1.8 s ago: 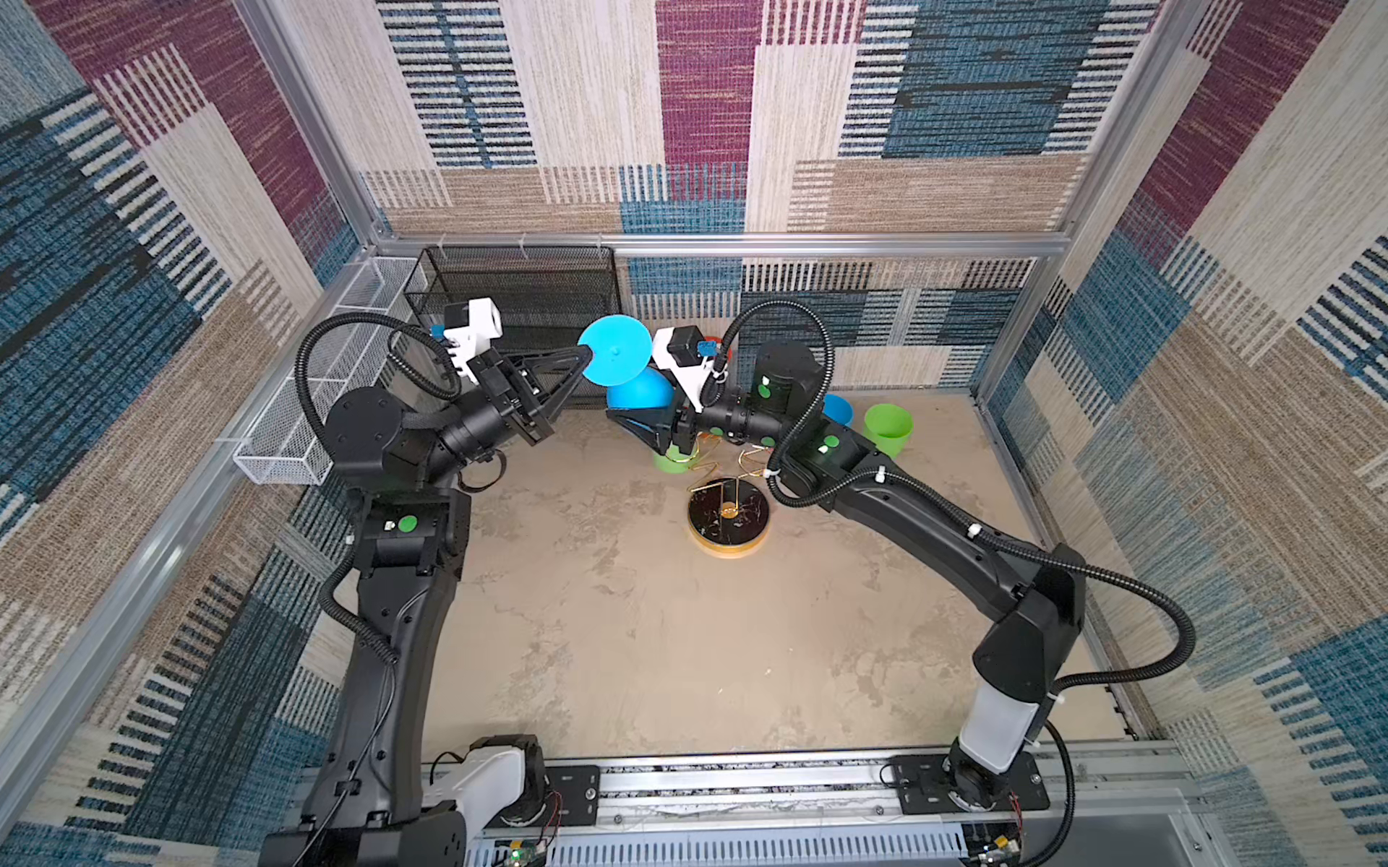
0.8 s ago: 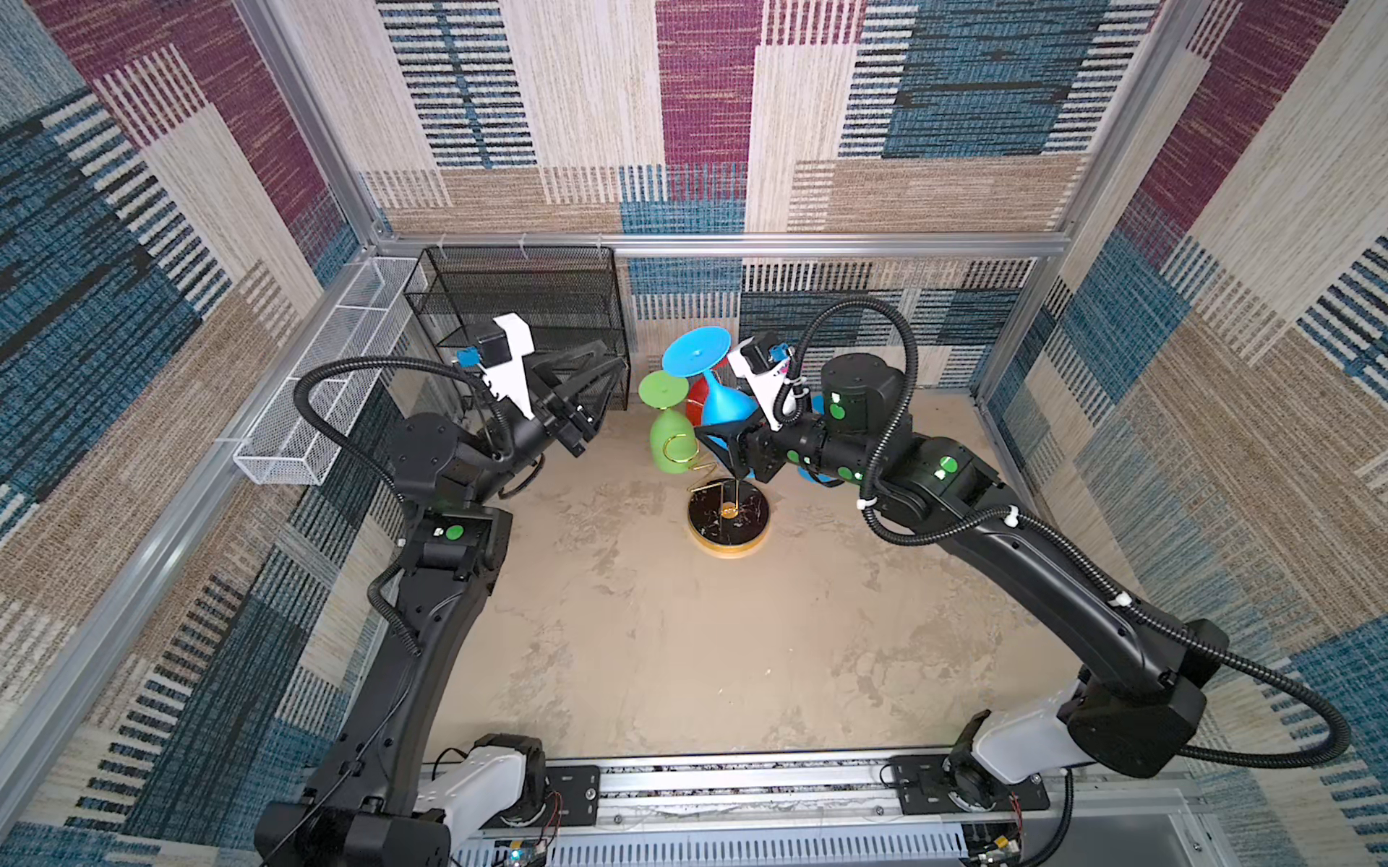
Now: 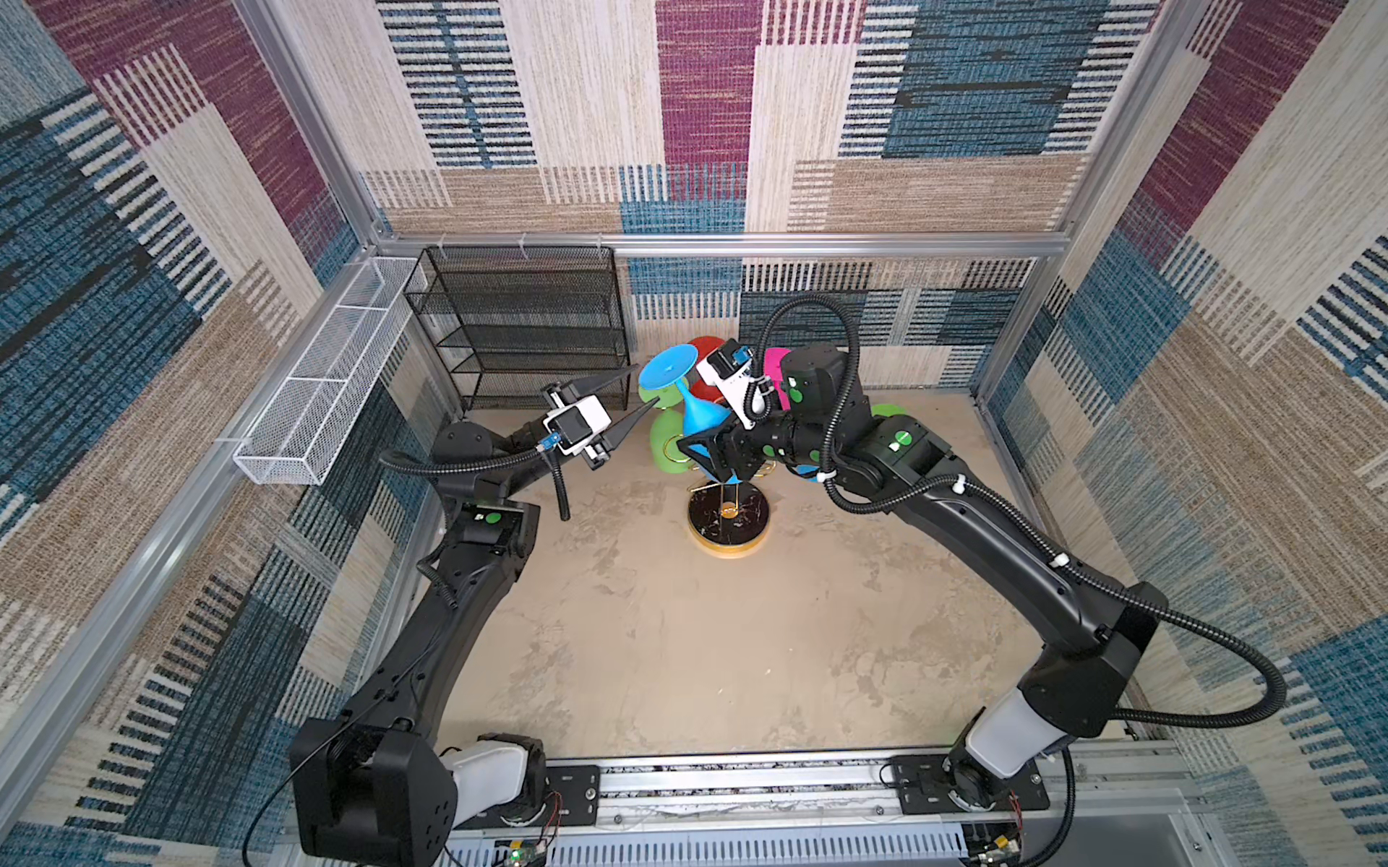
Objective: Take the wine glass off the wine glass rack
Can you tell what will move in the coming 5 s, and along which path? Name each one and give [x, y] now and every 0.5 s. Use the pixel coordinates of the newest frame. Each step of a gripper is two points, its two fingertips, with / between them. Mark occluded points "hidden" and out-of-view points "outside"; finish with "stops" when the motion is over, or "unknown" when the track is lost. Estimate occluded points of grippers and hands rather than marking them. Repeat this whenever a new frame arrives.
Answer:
blue plastic wine glass: [698, 420] [697, 417] [695, 413] [691, 409] [681, 405] [681, 406] [681, 407] [699, 394] [815, 352] [952, 366] [960, 420]
robot's left gripper: [638, 367]/[657, 398] [655, 381]/[663, 394] [654, 383]/[656, 386] [611, 364]/[614, 366] [604, 370]/[606, 371] [604, 372]/[606, 373] [607, 373]/[609, 374] [588, 364]/[614, 377] [553, 369]/[605, 384] [513, 399]/[567, 401] [495, 410]/[551, 409]
robot's right gripper: [679, 445]/[711, 413] [676, 457]/[705, 426] [674, 462]/[712, 420] [773, 427]/[809, 392] [778, 427]/[799, 408] [725, 419]/[742, 406] [715, 405]/[716, 404] [720, 395]/[722, 394] [843, 351]/[845, 350] [999, 386]/[1002, 387] [1025, 445]/[1028, 446]

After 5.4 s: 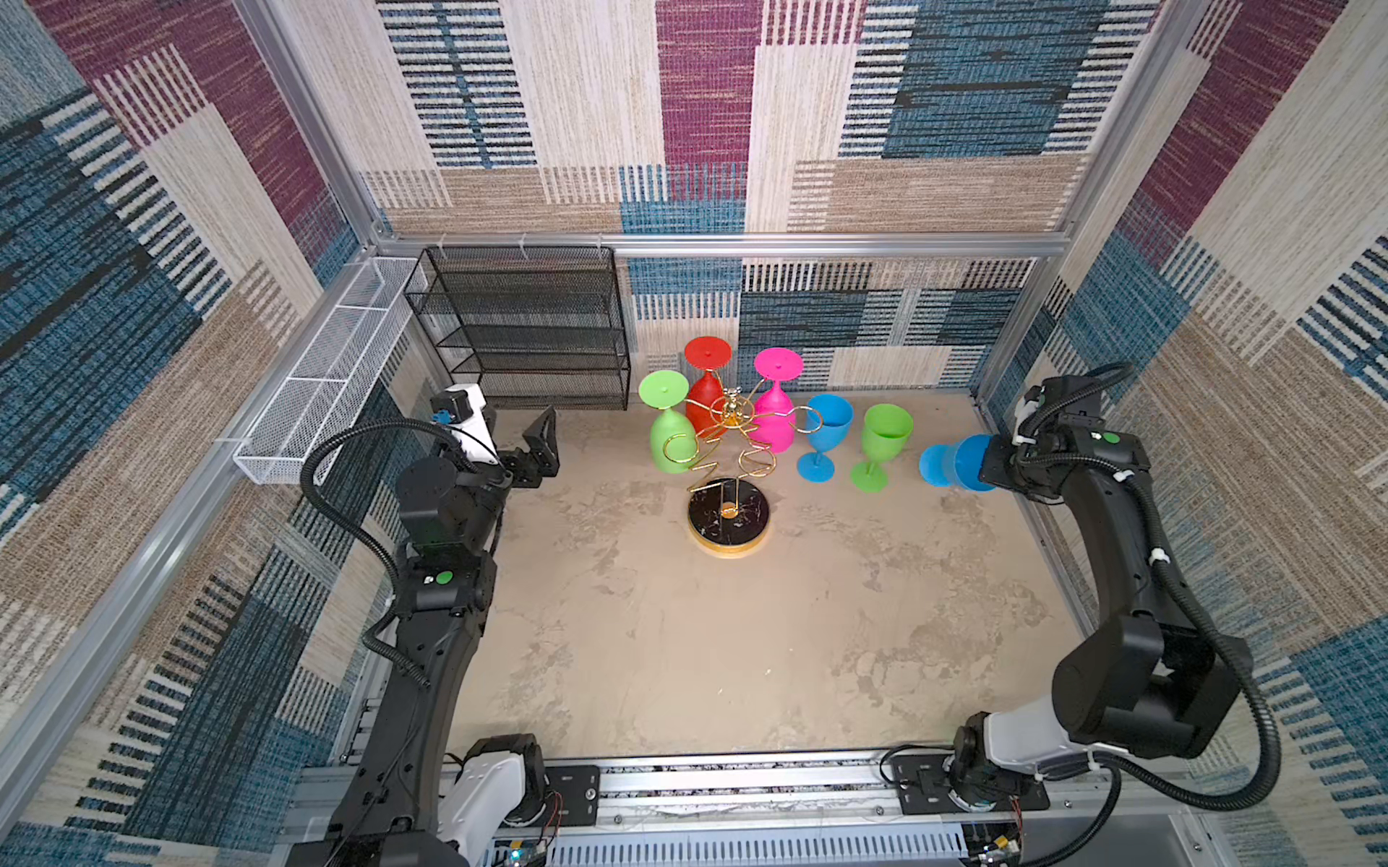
robot's left gripper: [495, 411]/[552, 411] [490, 412]/[548, 410] [489, 416]/[547, 413] [494, 418]/[550, 415] [494, 417]/[551, 415] [494, 417]/[551, 414] [493, 416]/[550, 414] [432, 419]/[478, 406] [498, 390]/[528, 382] [591, 425]/[618, 410] [618, 413]/[645, 396]
robot's right gripper: [995, 471]/[998, 472] [977, 479]/[979, 480] [970, 468]/[973, 469] [982, 470]/[984, 471] [977, 486]/[980, 487] [973, 476]/[984, 478] [971, 430]/[995, 436] [959, 372]/[998, 381] [946, 386]/[1005, 384] [936, 402]/[992, 399] [935, 413]/[988, 408]

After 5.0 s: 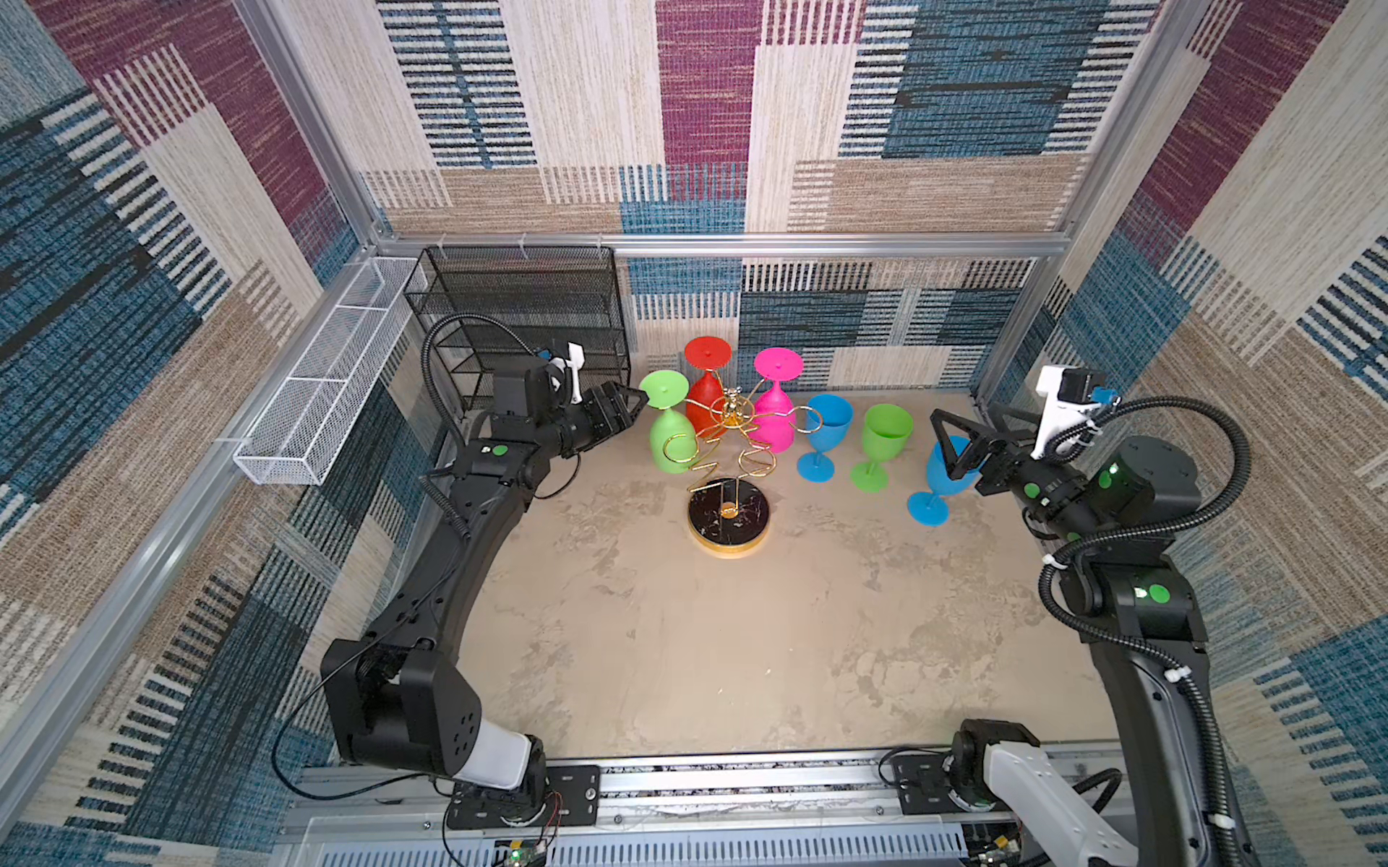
green plastic wine glass: [670, 427] [670, 427] [670, 427] [665, 422] [656, 414] [655, 414] [668, 416] [676, 413] [680, 403] [658, 394] [587, 378]
robot's left gripper: [618, 413]/[645, 396] [629, 405]/[654, 390] [642, 396]/[653, 388] [645, 389]/[650, 386] [646, 381]/[648, 380] [649, 378]/[650, 377] [656, 380]/[656, 379] [669, 382]/[670, 380] [672, 368]/[672, 367] [647, 360]/[648, 359] [559, 353]/[559, 351]

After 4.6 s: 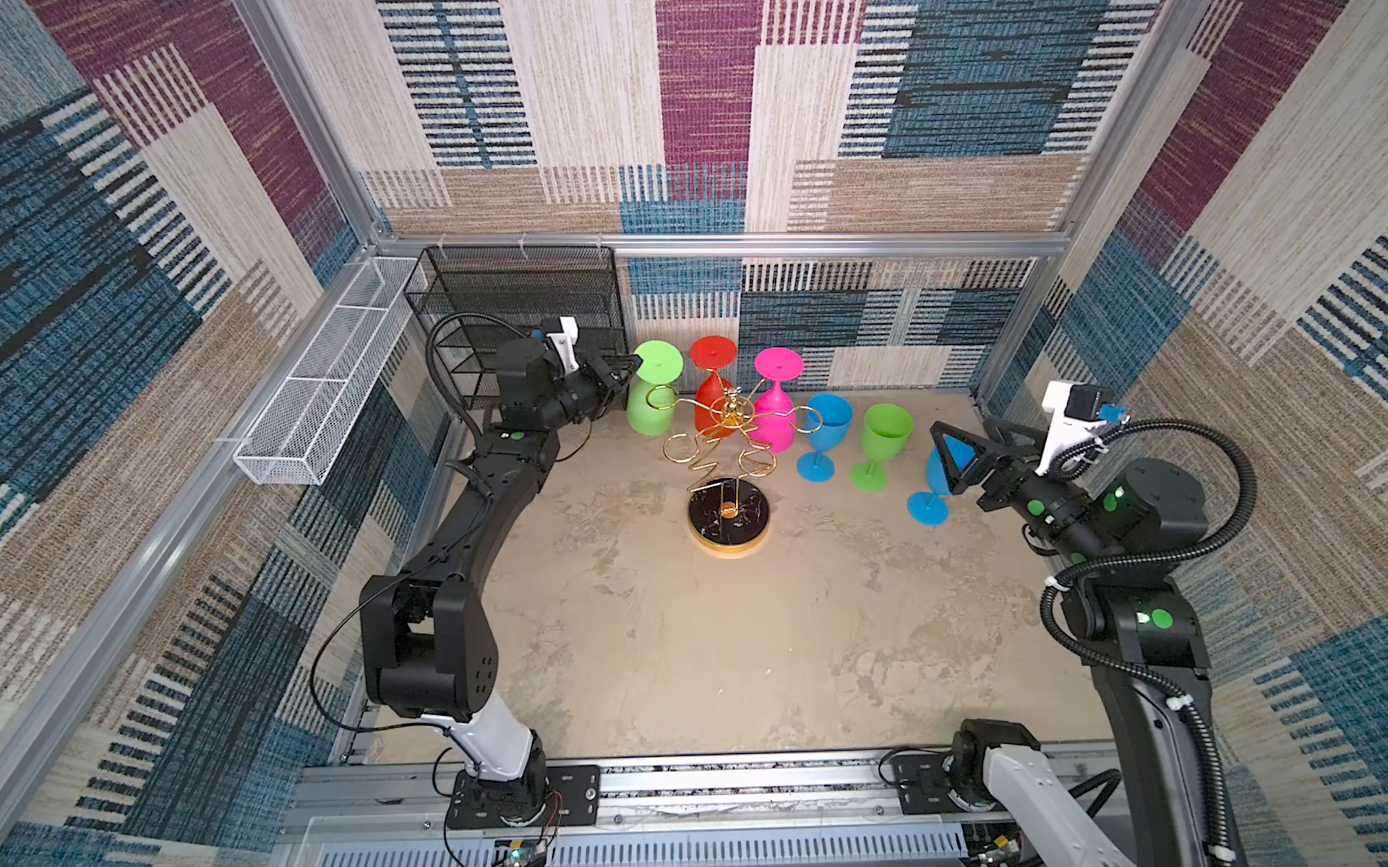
green plastic wine glass: [653, 392] [570, 375] [576, 337] [638, 343] [680, 357] [704, 368] [709, 373] [709, 373] [714, 373] [732, 374] [773, 376]
robot's left gripper: [638, 359]/[638, 358] [548, 346]/[548, 345] [537, 308]/[537, 306] [596, 314]/[596, 313] [646, 322]/[646, 321] [659, 330]/[659, 329] [663, 336]/[663, 334] [665, 335]/[664, 334] [668, 333]/[668, 332] [666, 332]/[663, 320] [637, 325]/[645, 323]
robot's right gripper: [936, 425]/[984, 420] [933, 421]/[981, 416] [897, 402]/[938, 387] [787, 408]/[828, 375] [739, 431]/[790, 382] [706, 413]/[759, 357] [682, 404]/[733, 349] [678, 397]/[728, 345] [687, 397]/[723, 358] [699, 401]/[737, 360] [738, 406]/[777, 369]

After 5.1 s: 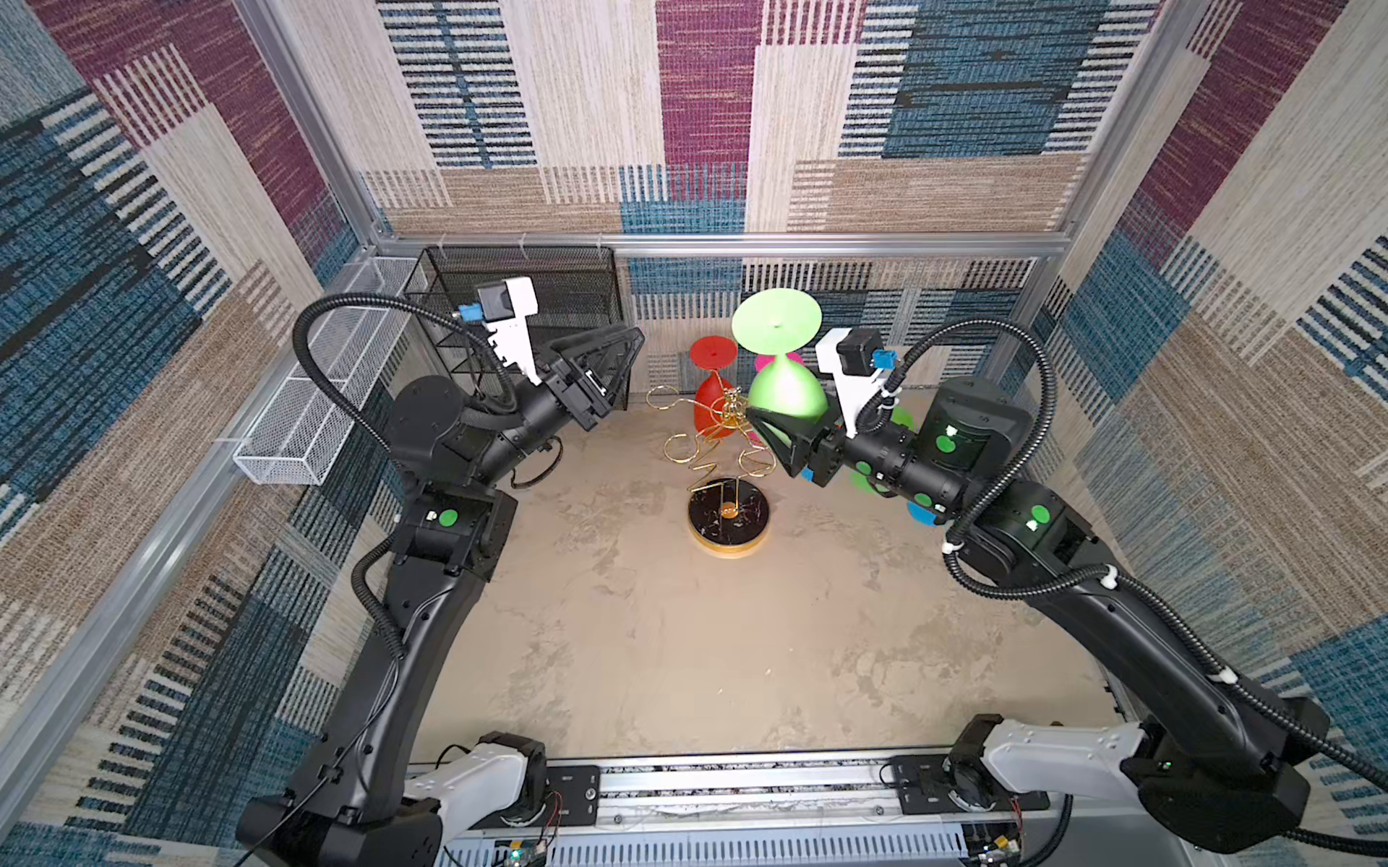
green plastic wine glass: [785, 377] [755, 423] [728, 443] [715, 447] [708, 449] [707, 456] [710, 458] [716, 436] [700, 413] stops
robot's left gripper: [624, 328]/[640, 334] [647, 352]/[668, 384] [661, 365]/[679, 399] [666, 375]/[679, 405] [664, 372]/[679, 405] [669, 387]/[679, 411] [674, 401]/[675, 404] [650, 372]/[652, 375] [614, 377]/[617, 378] [615, 383]/[617, 384] [621, 386]/[623, 387]
robot's right gripper: [748, 412]/[786, 374] [729, 457]/[760, 424] [705, 478]/[731, 446] [692, 476]/[717, 445] [688, 482]/[711, 454] [685, 488]/[707, 460] [686, 492]/[707, 466] [715, 472]/[745, 433] [789, 437]/[814, 412] [756, 426]/[778, 413] [738, 406]/[744, 403]

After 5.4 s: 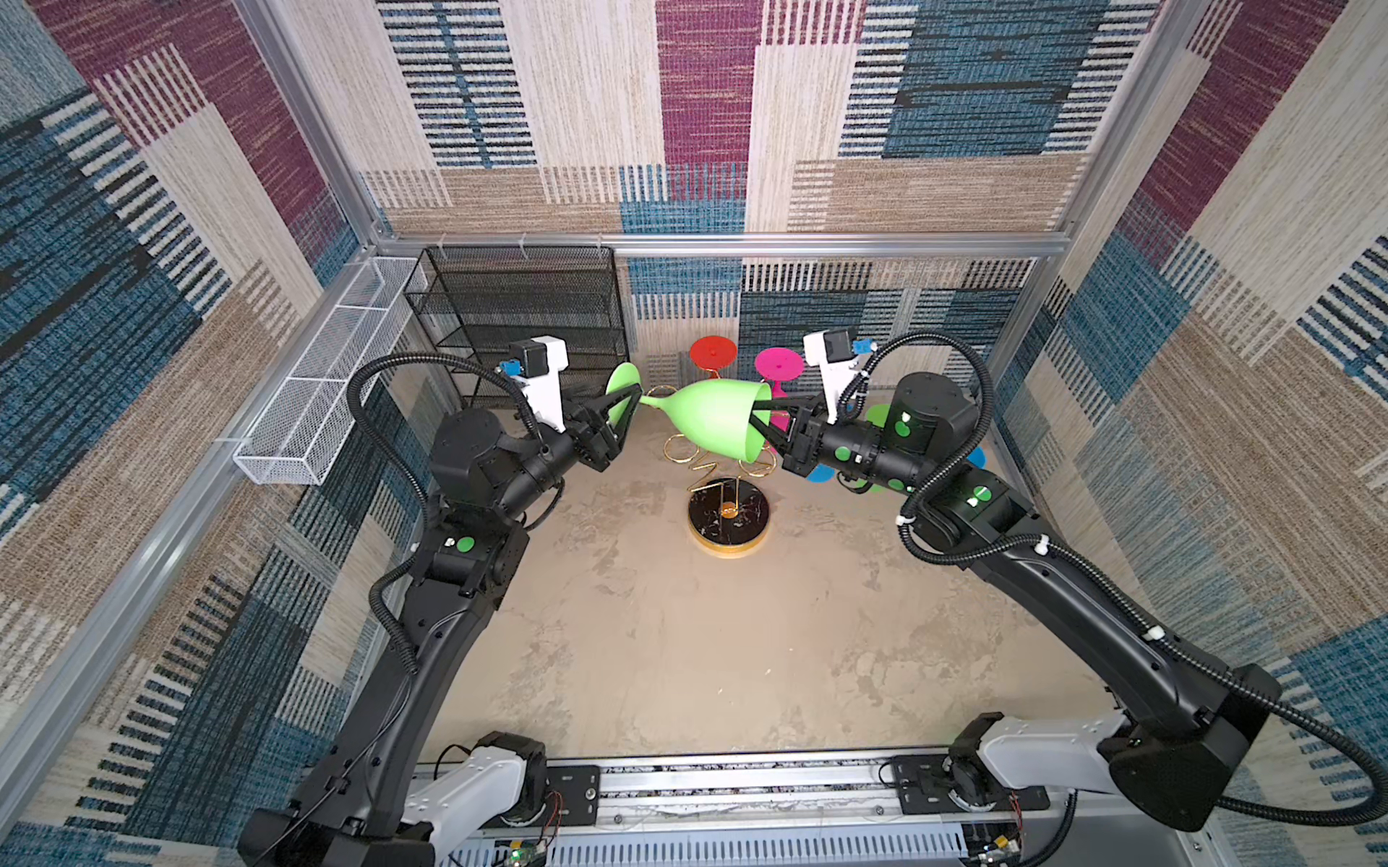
green plastic wine glass: [705, 414] [742, 425] [758, 510] [814, 547] [850, 535] [847, 516] stops
robot's left gripper: [611, 379]/[638, 388] [515, 393]/[573, 395] [483, 414]/[537, 403] [485, 426]/[536, 414] [496, 445]/[545, 434] [500, 456]/[552, 451] [502, 454]/[554, 450] [497, 448]/[550, 443] [482, 440]/[535, 437] stops
robot's right gripper: [742, 407]/[744, 406] [778, 417]/[780, 415] [769, 542]/[771, 540] [856, 574]/[859, 574] [882, 532]/[886, 532] [871, 506]/[874, 506] [859, 505]/[877, 502] [858, 440]/[892, 439] [826, 379]/[848, 387] [800, 370]/[817, 379] [792, 361]/[806, 370]

